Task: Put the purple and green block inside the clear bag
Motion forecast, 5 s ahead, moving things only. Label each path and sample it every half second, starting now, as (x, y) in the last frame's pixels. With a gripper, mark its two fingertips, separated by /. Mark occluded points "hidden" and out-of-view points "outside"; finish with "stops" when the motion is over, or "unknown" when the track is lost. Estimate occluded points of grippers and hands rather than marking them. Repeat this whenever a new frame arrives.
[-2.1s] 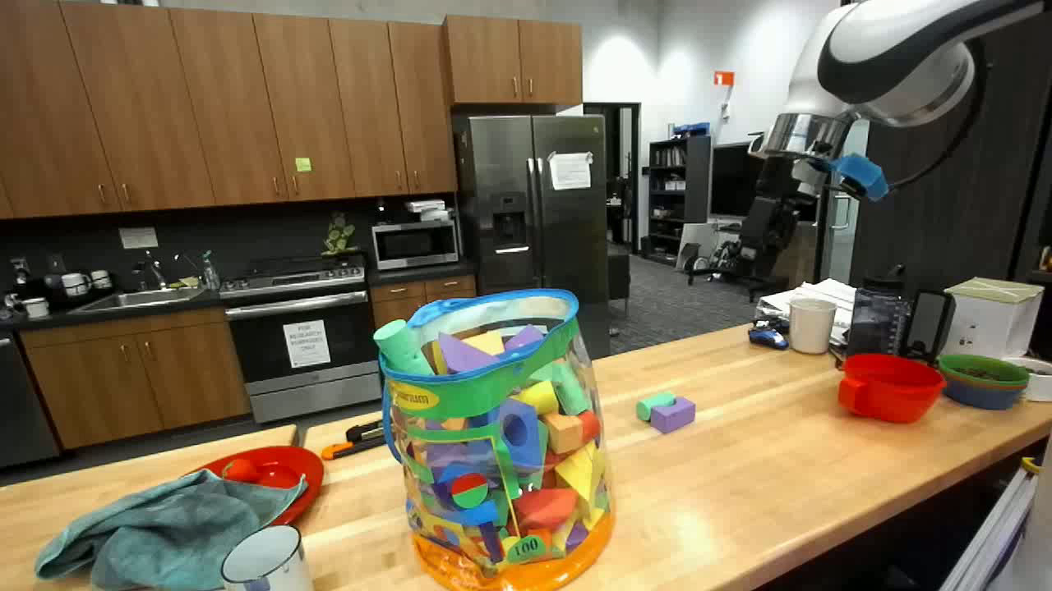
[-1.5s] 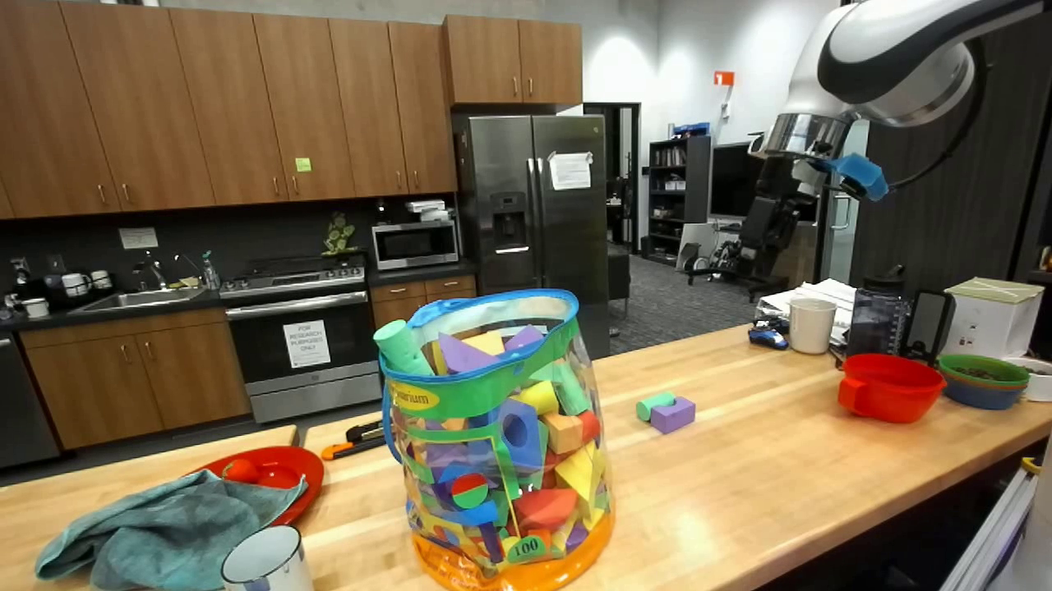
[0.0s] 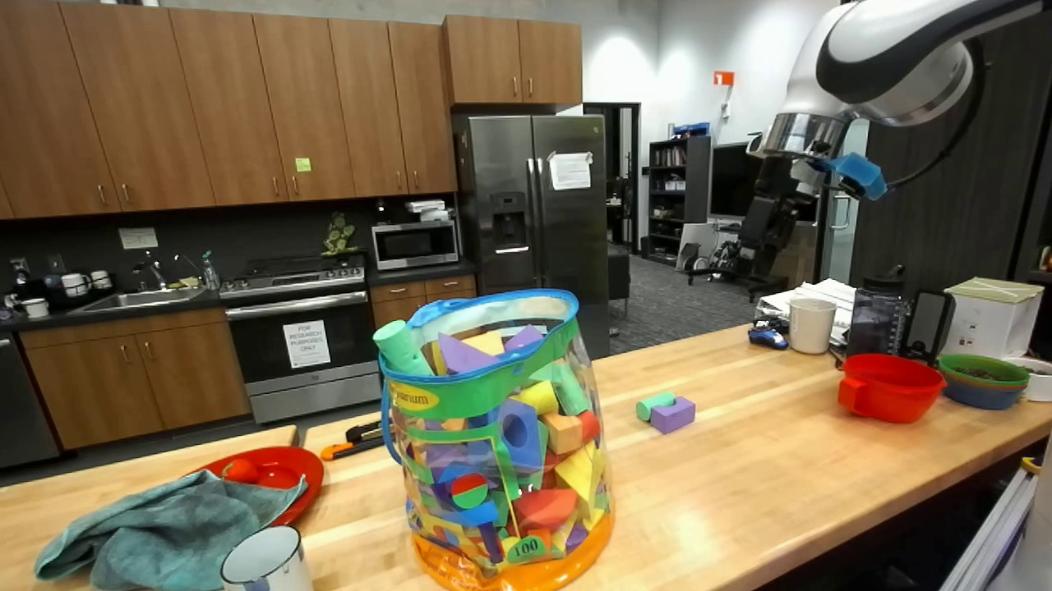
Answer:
gripper: (758, 277)/(740, 278) (718, 268)/(703, 272) (679, 257)/(665, 272) (708, 275)/(692, 297) (716, 328)/(698, 350) (714, 345)/(693, 367) (711, 361)/(687, 384) (700, 371)/(674, 393) (699, 376)/(674, 399) (686, 397)/(661, 420) (657, 394)/(630, 413)

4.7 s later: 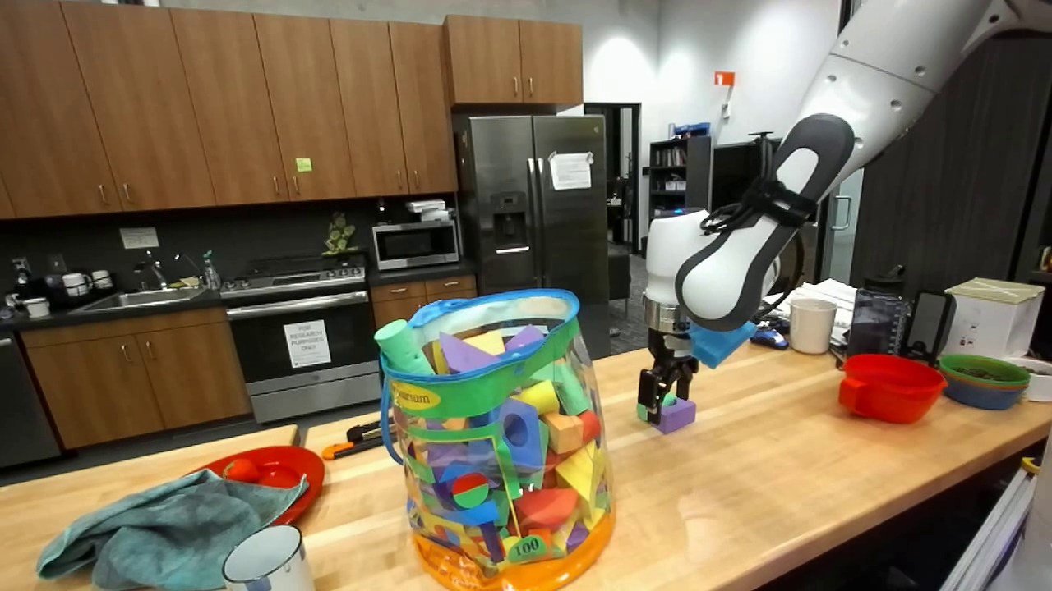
purple rectangular block: (672, 415) (672, 415) (672, 415) (669, 414) (666, 412) (661, 411) (657, 399) (651, 377) (631, 334) (598, 279) (561, 270)
gripper: (680, 399)/(655, 422) (655, 393)/(628, 412) (678, 381)/(651, 402) (674, 392)/(646, 414) (672, 403)/(643, 425) (664, 407)/(644, 421) (659, 401)/(647, 410) (651, 378)/(639, 389) (633, 339)/(620, 349) (594, 278)/(579, 286) (562, 243)/(545, 251)

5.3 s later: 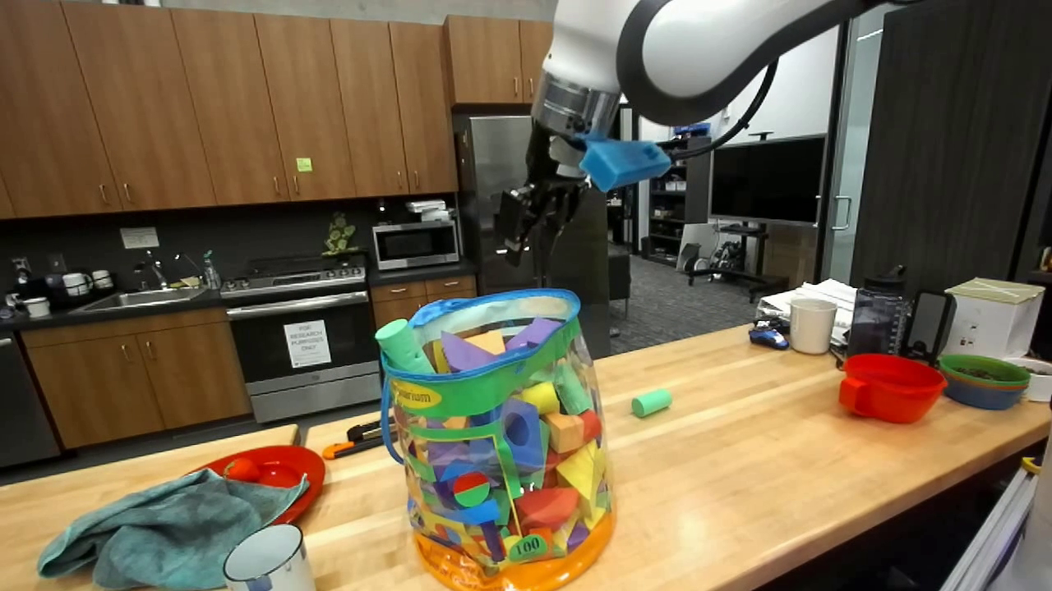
gripper: (543, 251)/(514, 263) (532, 243)/(491, 255) (570, 244)/(532, 254) (621, 263)/(586, 273) (669, 329)/(636, 345) (668, 335)/(635, 351) (659, 346)/(632, 365) (660, 362)/(644, 383) (673, 385)/(662, 407) (665, 392)/(654, 414) (639, 370)/(625, 391)

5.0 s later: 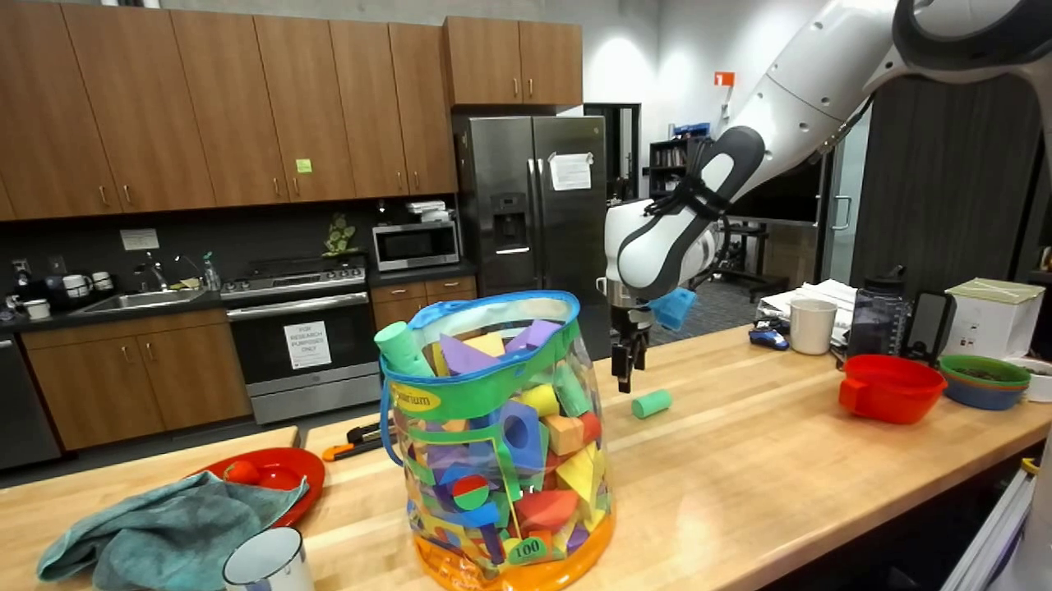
gripper: (639, 370)/(625, 391) (636, 372)/(623, 392) (633, 378)/(618, 398) (642, 379)/(627, 400) (655, 392)/(639, 413) (651, 403)/(641, 415) (648, 403)/(638, 415) (644, 397)/(632, 410) (656, 389)/(649, 400) (631, 380)/(627, 393) (642, 380)/(639, 395)

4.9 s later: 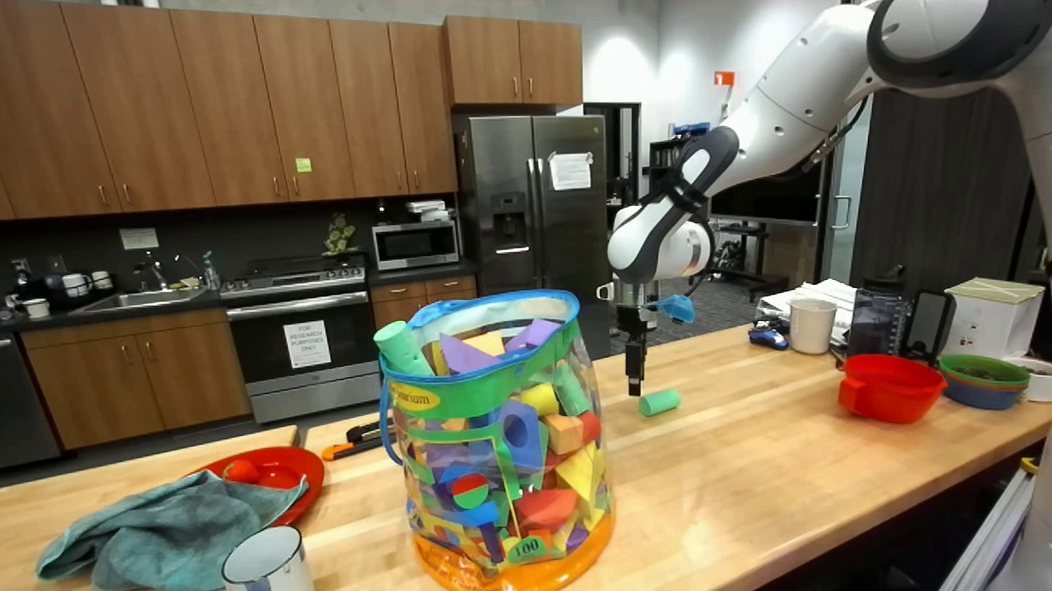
gripper: (638, 381)/(634, 395) (647, 381)/(643, 396) (643, 389)/(639, 405) (650, 391)/(645, 407) (651, 393)/(645, 409) (650, 393)/(641, 410) (650, 389)/(639, 407) (645, 386)/(631, 405) (647, 380)/(633, 399) (649, 376)/(635, 395) (662, 380)/(649, 399)

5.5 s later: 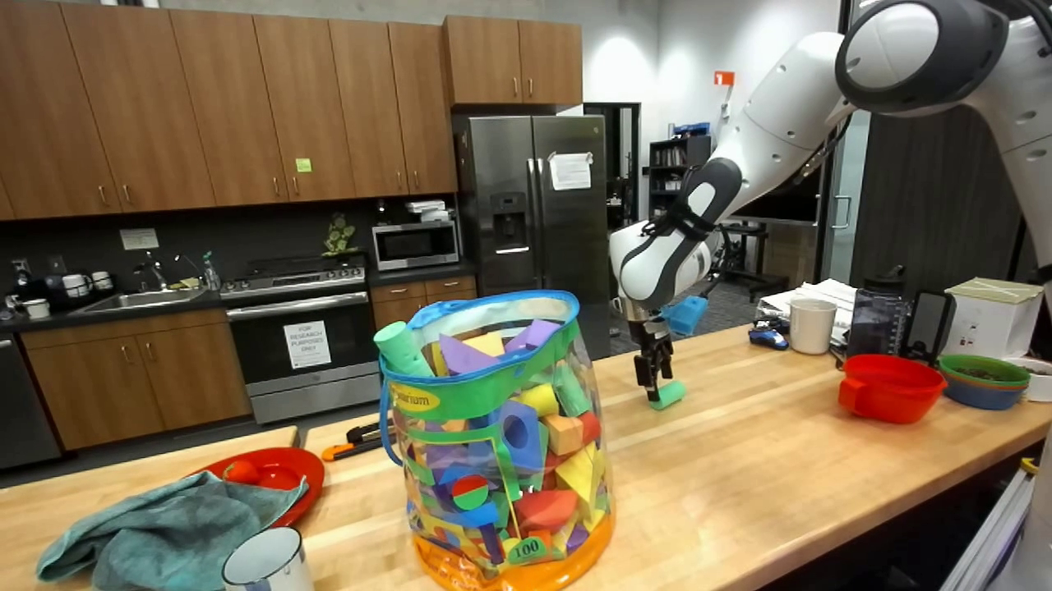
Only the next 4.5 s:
green cylinder block: (666, 394) (670, 391) (675, 389) (673, 387) (662, 386) (648, 384) (598, 324) (564, 291) (541, 278) (519, 264)
gripper: (667, 379)/(655, 399) (673, 371)/(660, 394) (669, 378)/(662, 391) (666, 380)/(661, 387) (649, 382)/(648, 383) (627, 374)/(626, 375) (577, 311)/(577, 312) (540, 275)/(539, 275) (502, 243)/(502, 243) (485, 222)/(485, 222)

